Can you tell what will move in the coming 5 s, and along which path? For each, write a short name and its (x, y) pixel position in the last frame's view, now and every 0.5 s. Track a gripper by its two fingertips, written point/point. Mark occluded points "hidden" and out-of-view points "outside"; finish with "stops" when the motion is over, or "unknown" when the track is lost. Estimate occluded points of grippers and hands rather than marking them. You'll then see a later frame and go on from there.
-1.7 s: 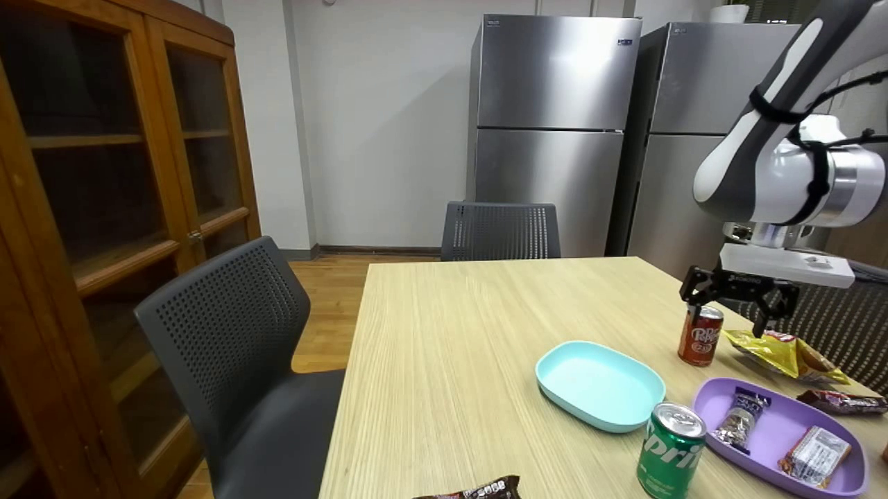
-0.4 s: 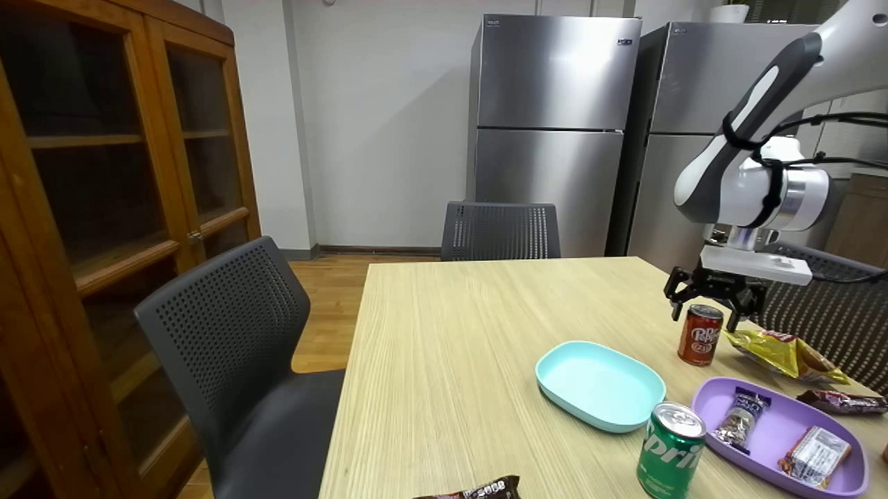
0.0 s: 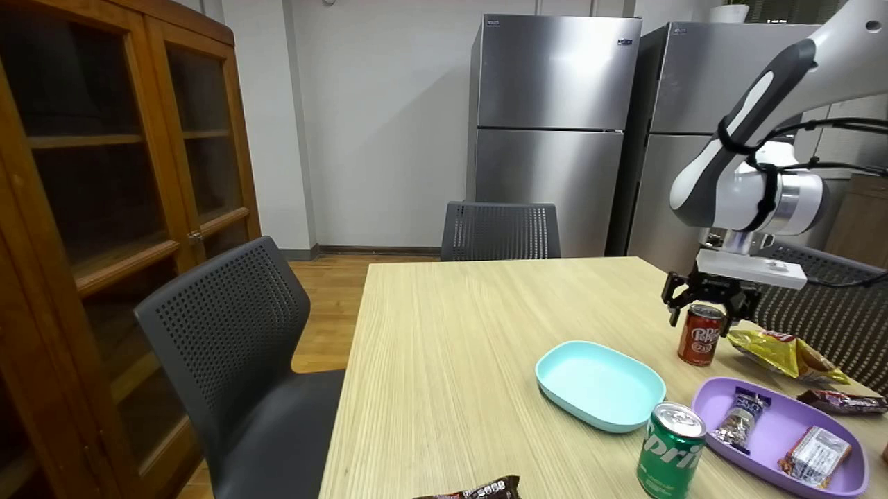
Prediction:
red Dr Pepper can: (701, 335) (698, 334) (693, 325) (676, 314) (642, 318) (609, 324) (597, 337) (594, 345) stops
gripper: (721, 334)/(675, 326) (713, 336)/(680, 330) (710, 328)/(677, 323) (691, 317)/(658, 312) (656, 318)/(624, 316) (621, 324)/(590, 322) (609, 336)/(579, 336) (607, 343)/(577, 342) (613, 341)/(572, 341) (617, 328)/(572, 328) (631, 318)/(585, 320)

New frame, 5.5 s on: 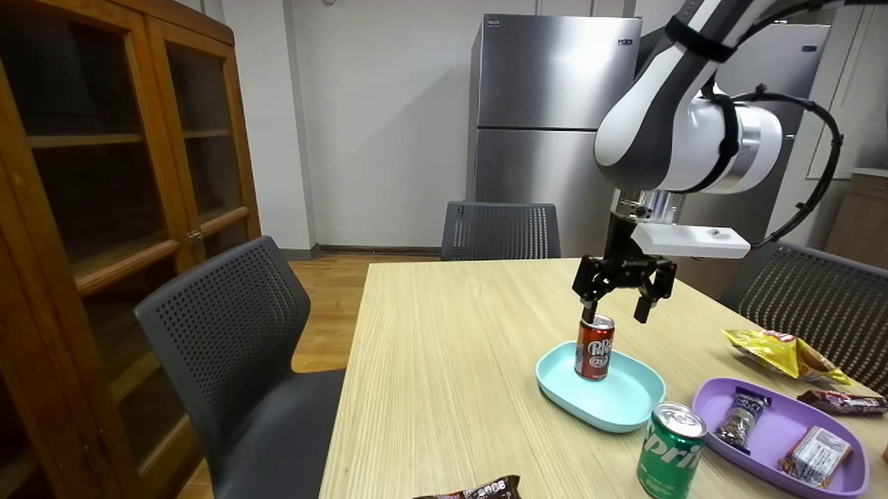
gripper: (637, 320)/(590, 322) (636, 322)/(590, 324) (632, 329)/(587, 336) (650, 350)/(607, 366) (685, 378)/(637, 395) (700, 401)/(650, 421) (717, 416)/(666, 436) (716, 432)/(665, 455) (709, 434)/(658, 458) (697, 437)/(656, 457) (686, 439)/(654, 455)

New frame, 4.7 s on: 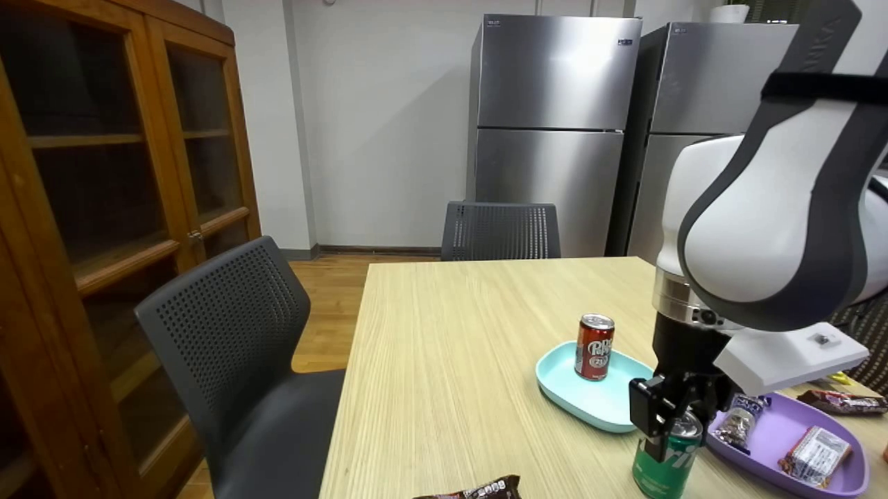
green Sprite can: (666, 455) (647, 450) (599, 416) (586, 374) (586, 345) (581, 346) (581, 357) (585, 364) (585, 369) stops
gripper: (690, 440)/(657, 455) (669, 437)/(636, 453) (619, 404)/(588, 419) (607, 364)/(575, 372) (606, 339)/(573, 343) (602, 342)/(570, 344) (602, 356)/(567, 356) (607, 362)/(571, 361) (609, 368)/(573, 366) (617, 362)/(563, 359) (612, 342)/(558, 339)

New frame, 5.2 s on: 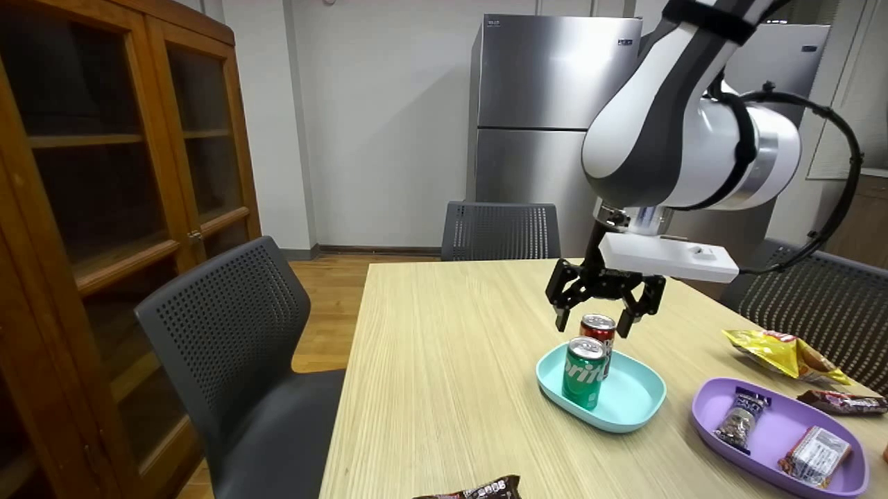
gripper: (617, 333)/(562, 330) (649, 323)/(590, 320) (660, 324)/(599, 321) (639, 326)/(578, 324) (579, 341)/(516, 344) (556, 383)/(488, 388) (541, 420)/(473, 434) (522, 433)/(460, 459) (514, 435)/(462, 469) (512, 434)/(462, 470) (506, 440)/(474, 498)

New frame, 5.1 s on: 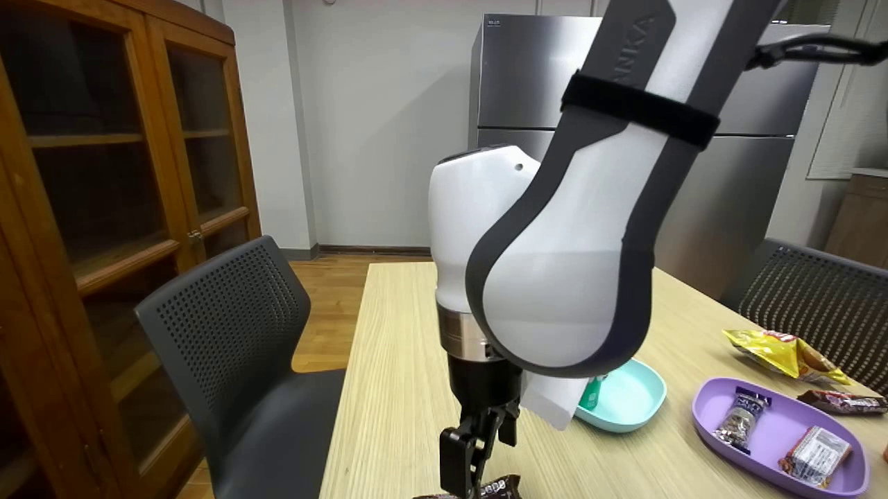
dark brown wrapped snack bar: (470, 496) (469, 495) (468, 494) (464, 485) (459, 478) (460, 433) (475, 390) (498, 366) (544, 342) (589, 324) (631, 327)
gripper: (503, 443)/outside (495, 452)/outside (489, 455)/outside (485, 482)/outside (482, 486)/outside (473, 438)/(470, 451) (493, 397)/(488, 408) (514, 373)/(509, 383) (557, 349)/(550, 357) (605, 335)/(595, 341) (642, 338)/(631, 343)

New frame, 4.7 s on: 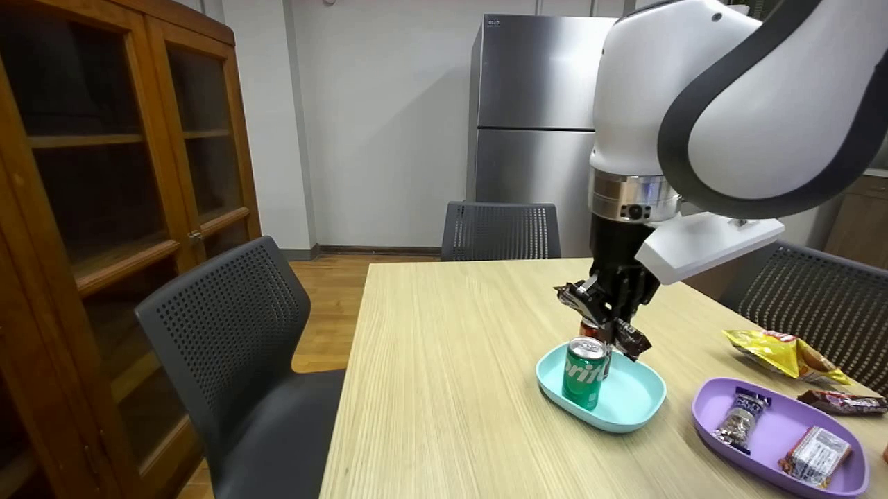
dark brown wrapped snack bar: (604, 319) (645, 332) (698, 351) (730, 368) (753, 393) (768, 402) (777, 419) (768, 426) (767, 431) (770, 435) (773, 438)
gripper: (617, 332)/(607, 337) (657, 345)/(645, 349) (713, 369)/(700, 371) (740, 388)/(725, 388) (766, 418)/(750, 416) (782, 428)/(764, 423) (792, 446)/(774, 439) (775, 442)/(757, 434) (792, 443)/(733, 416) (785, 441)/(706, 416) (784, 415)/(705, 403)

